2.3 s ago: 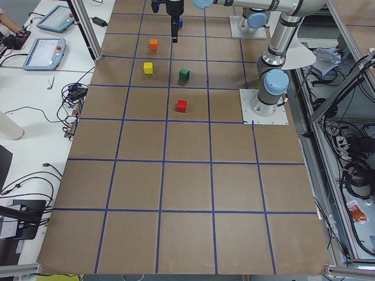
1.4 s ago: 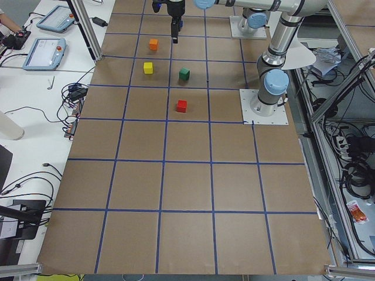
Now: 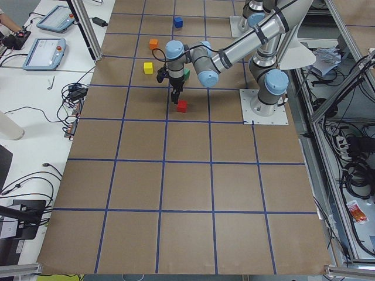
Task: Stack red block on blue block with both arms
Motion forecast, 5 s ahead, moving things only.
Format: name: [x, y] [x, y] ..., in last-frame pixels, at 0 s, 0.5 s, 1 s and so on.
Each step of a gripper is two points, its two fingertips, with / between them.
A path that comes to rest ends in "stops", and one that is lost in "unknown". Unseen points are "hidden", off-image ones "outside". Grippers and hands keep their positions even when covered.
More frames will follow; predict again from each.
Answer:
red block: [182, 106] [182, 107] [181, 106] [172, 93] [164, 77] [165, 48] [168, 50] [170, 55] stops
robot's left gripper: [177, 103]/[181, 92] [179, 111]/[183, 99] [179, 112]/[181, 103] [174, 107]/[176, 100] [159, 78]/[161, 71] [163, 52]/[164, 46] [168, 54]/[169, 48] [170, 58]/[171, 53] [163, 55]/[165, 46] [160, 49]/[164, 38] [174, 41]/[178, 29]
robot's right gripper: outside outside outside outside outside outside outside outside outside outside [165, 15]/[166, 7]

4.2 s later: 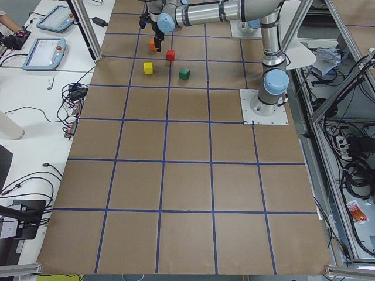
red block: [171, 55] [171, 55] [171, 55] [171, 55] [171, 55] [170, 54] [169, 52] [167, 50] [167, 44] [170, 29] [173, 14]
robot's left gripper: [160, 52]/[163, 42] [166, 45]/[170, 34] [176, 39]/[180, 28] [179, 39]/[183, 28] [178, 44]/[182, 33] [178, 44]/[182, 33] [180, 41]/[184, 30] stops
robot's right gripper: outside [170, 3]/outside [163, 22]/[164, 13] [165, 37]/[166, 28] [167, 49]/[167, 41] [169, 56]/[170, 48] [173, 60]/[174, 52] [172, 59]/[172, 54] [167, 45]/[168, 41] [170, 18]/[171, 14] [178, 6]/[176, 3]

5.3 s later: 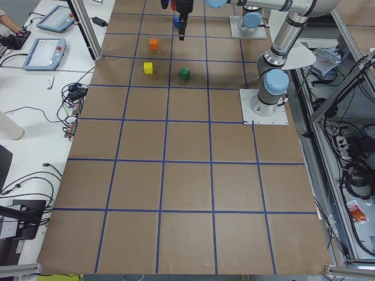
red block: [175, 5] [175, 8] [176, 11] [177, 13] stops
robot's right gripper: [178, 8]/[177, 4] [178, 14]/[176, 10] [179, 16]/[177, 12] [180, 17]/[178, 13] [181, 17]/[179, 13] [182, 18]/[179, 14] [182, 18]/[179, 15] [181, 19]/[179, 15] [181, 19]/[178, 14] [179, 13]/[176, 7] outside

